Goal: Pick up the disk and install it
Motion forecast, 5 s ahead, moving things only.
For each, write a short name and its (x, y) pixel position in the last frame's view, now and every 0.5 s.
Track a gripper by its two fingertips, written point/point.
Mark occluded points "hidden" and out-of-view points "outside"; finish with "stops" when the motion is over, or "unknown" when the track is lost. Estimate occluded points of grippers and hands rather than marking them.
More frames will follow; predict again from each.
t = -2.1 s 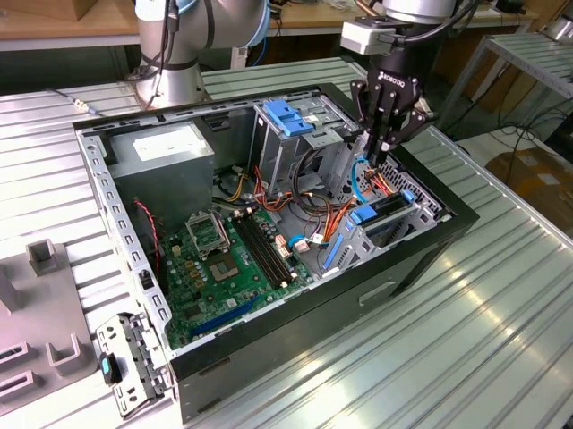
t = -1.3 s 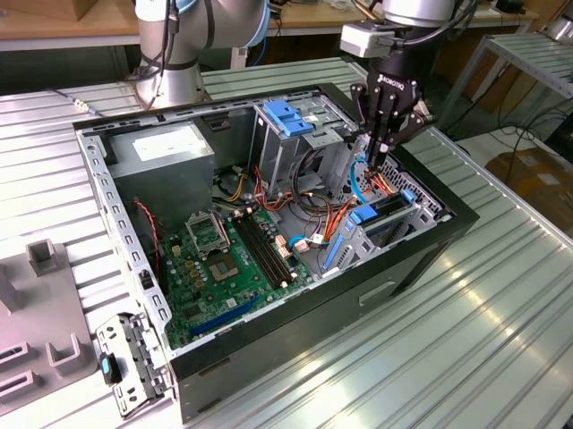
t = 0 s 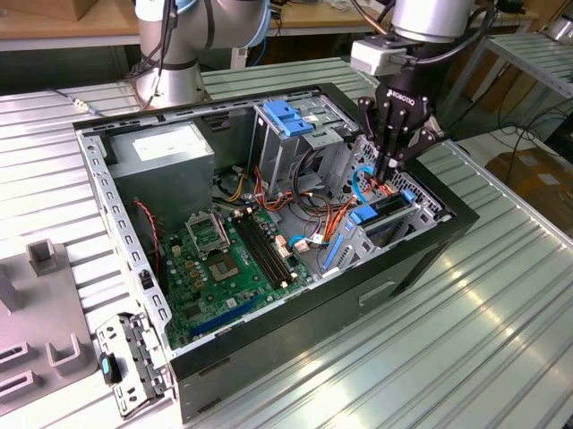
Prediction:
gripper: (383, 174)/(386, 176) (384, 179)/(388, 182) (385, 183)/(388, 185) (386, 185)/(389, 187) (386, 187)/(389, 189) (386, 187)/(389, 189) (384, 187)/(387, 189) (385, 189)/(388, 192) stops

